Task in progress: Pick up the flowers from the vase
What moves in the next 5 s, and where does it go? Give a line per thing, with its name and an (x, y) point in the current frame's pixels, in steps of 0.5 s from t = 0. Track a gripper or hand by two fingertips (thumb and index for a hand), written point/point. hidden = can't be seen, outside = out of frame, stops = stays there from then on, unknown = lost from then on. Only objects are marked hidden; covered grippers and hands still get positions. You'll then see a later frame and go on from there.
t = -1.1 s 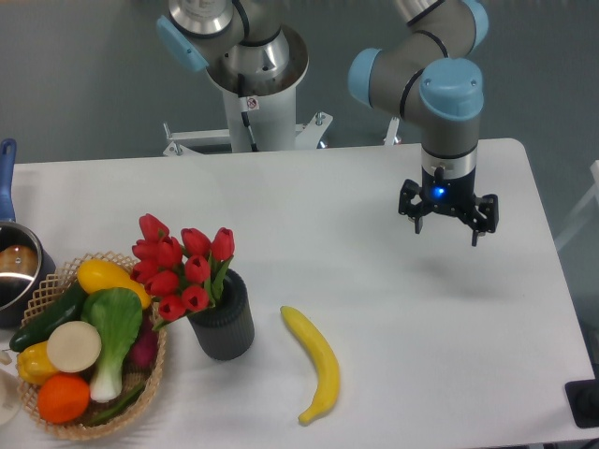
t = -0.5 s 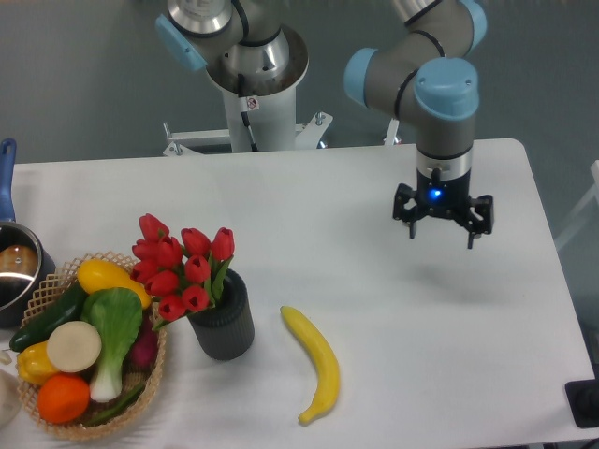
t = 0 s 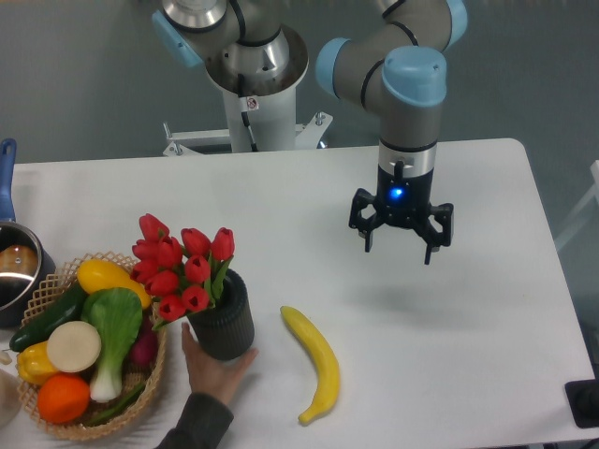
red tulip bouquet: (183, 270) (169, 256) (153, 252) (153, 252) (153, 252) (143, 254) (128, 264) (120, 271) (121, 247) (126, 208) (140, 184)
dark ribbed vase: (220, 315) (207, 298) (196, 292) (196, 294) (196, 294) (193, 296) (191, 292) (190, 282) (189, 276) stops
human hand: (256, 351)/(185, 325) (241, 324)/(177, 308) (230, 316)/(166, 303) outside outside outside outside outside outside outside outside
gripper: (425, 260)/(370, 249) (415, 264)/(360, 251) (405, 266)/(350, 251) (332, 262)/(279, 241) (244, 258)/(199, 227) (196, 271)/(159, 232) (152, 274)/(145, 265) (155, 270)/(155, 270) (153, 254)/(153, 254) (150, 217)/(150, 217) (157, 199)/(157, 199)

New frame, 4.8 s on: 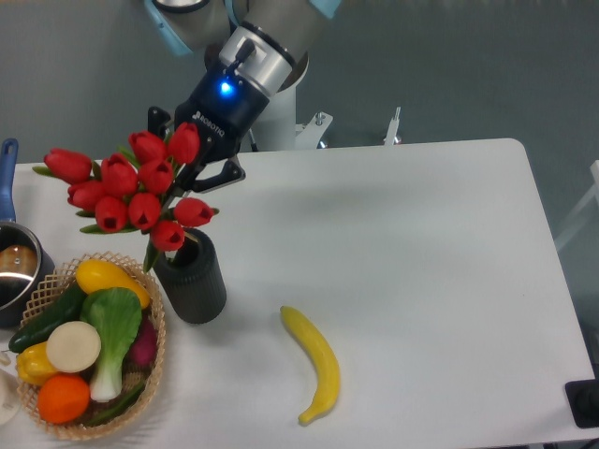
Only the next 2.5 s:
red tulip bouquet: (134, 192) (148, 174) (202, 155) (360, 230) (442, 257) (466, 265)
gripper: (154, 205)/(154, 205) (163, 194)/(163, 194) (205, 181)/(205, 181) (366, 238)/(366, 238) (442, 242)/(442, 242) (466, 237)/(466, 237)

